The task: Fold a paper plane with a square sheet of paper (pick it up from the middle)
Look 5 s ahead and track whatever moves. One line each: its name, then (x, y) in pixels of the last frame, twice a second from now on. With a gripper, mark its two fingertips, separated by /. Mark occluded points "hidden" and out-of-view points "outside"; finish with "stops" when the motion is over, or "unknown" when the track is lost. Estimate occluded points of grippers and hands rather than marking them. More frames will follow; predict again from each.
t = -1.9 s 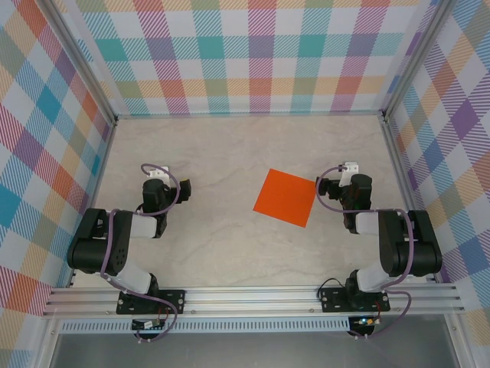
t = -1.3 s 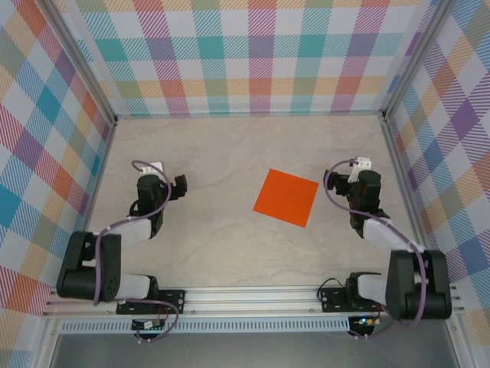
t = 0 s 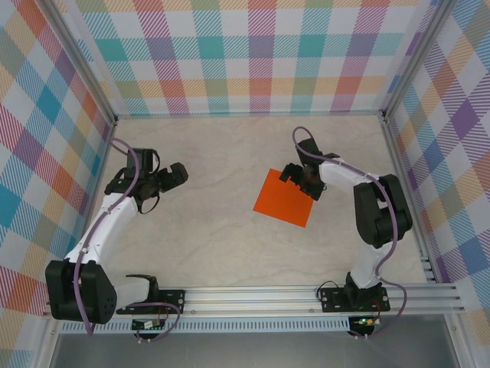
orange square paper: (286, 197) (279, 213) (274, 226) (274, 226) (274, 226) (274, 226) (274, 226) (274, 226) (274, 226) (263, 219) (257, 213)
robot's left gripper: (157, 185)/(181, 174) (158, 186)/(182, 175) (158, 189)/(183, 177) (157, 189)/(182, 177) (158, 191)/(182, 180) (158, 191)/(182, 179) (158, 191)/(182, 180) (158, 191)/(182, 180) (158, 191)/(182, 180) (164, 193)/(187, 180) (189, 202)/(208, 189)
robot's right gripper: (285, 181)/(307, 193) (271, 195)/(296, 197) (267, 222)/(293, 219) (263, 218)/(289, 224) (262, 224)/(288, 228) (263, 225)/(288, 228) (265, 225)/(288, 227) (259, 222)/(285, 224) (261, 223)/(284, 225) (263, 217)/(268, 218) (248, 205)/(253, 207)

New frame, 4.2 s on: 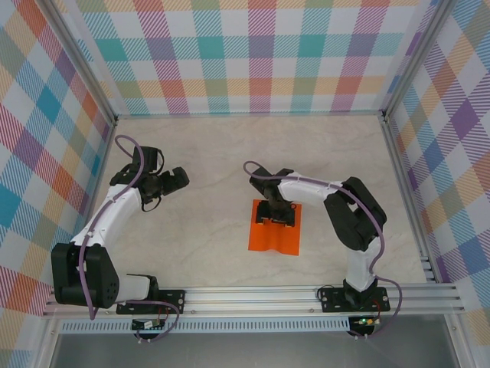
orange square paper: (275, 226) (254, 215) (264, 214) (267, 214) (267, 214) (268, 214) (268, 215) (256, 210) (246, 208) (253, 216) (257, 216)
robot's left gripper: (158, 192)/(183, 180) (173, 199)/(194, 186) (194, 204)/(212, 191) (190, 206)/(211, 193) (188, 207)/(210, 195) (187, 208)/(209, 196) (187, 208)/(209, 196) (187, 209)/(209, 197) (191, 207)/(212, 194) (193, 207)/(213, 194) (197, 208)/(217, 196)
robot's right gripper: (264, 223)/(284, 225) (251, 208)/(256, 209) (252, 204)/(262, 207) (256, 209)/(280, 219) (253, 208)/(276, 218) (255, 210)/(276, 218) (259, 212)/(274, 218) (254, 206)/(259, 208) (245, 207)/(251, 210) (255, 215)/(267, 218) (259, 215)/(272, 217)

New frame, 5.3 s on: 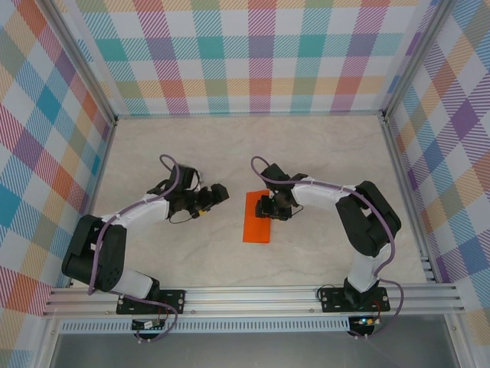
robot's left gripper: (211, 208)/(228, 198) (225, 205)/(238, 197) (230, 209)/(241, 202) (236, 208)/(245, 202) (236, 206)/(245, 201) (240, 206)/(247, 202) (247, 207)/(250, 205) (251, 207)/(254, 205) (250, 210)/(252, 209) stops

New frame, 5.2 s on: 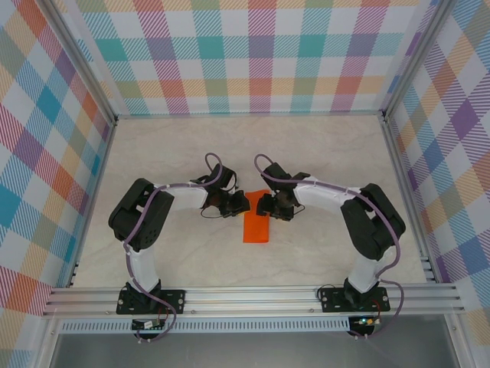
robot's right gripper: (262, 214)/(276, 217) (257, 207)/(262, 208) (257, 213)/(260, 214) (262, 215)/(264, 216) (264, 216)/(266, 217) (269, 209)/(271, 210) (260, 209)/(262, 210) (272, 206)/(274, 207) (262, 199)/(264, 199) (267, 199)/(268, 200) (268, 191)/(269, 191)

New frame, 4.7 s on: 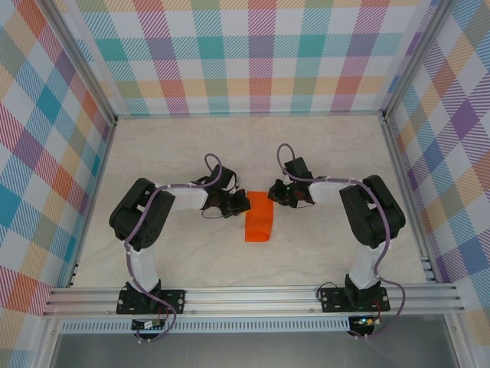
robot's right gripper: (270, 196)/(272, 197) (259, 192)/(261, 192) (266, 191)/(268, 192) (274, 188)/(276, 189) (267, 218)/(268, 219) (266, 222)/(268, 223) (263, 224)/(265, 225) (264, 235)/(266, 236) (266, 233)/(268, 233) (259, 227)/(260, 227) (270, 242)/(272, 243)

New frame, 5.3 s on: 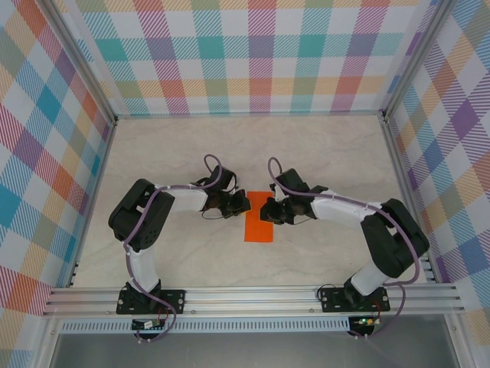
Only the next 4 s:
orange square paper: (259, 216) (259, 216) (252, 217) (245, 214) (240, 212) stops
robot's left gripper: (249, 213)/(249, 213) (249, 213)/(249, 213) (235, 209)/(240, 207) (211, 213)/(215, 211) (236, 218)/(236, 218) (248, 224)/(248, 224) (247, 227)/(247, 227) stops
robot's right gripper: (261, 219)/(262, 220) (263, 229)/(264, 229) (253, 237)/(255, 237) (239, 220)/(241, 221) (250, 212)/(250, 212) (248, 215)/(248, 215) (249, 215)/(249, 215) (253, 204)/(253, 204) (263, 188)/(263, 188)

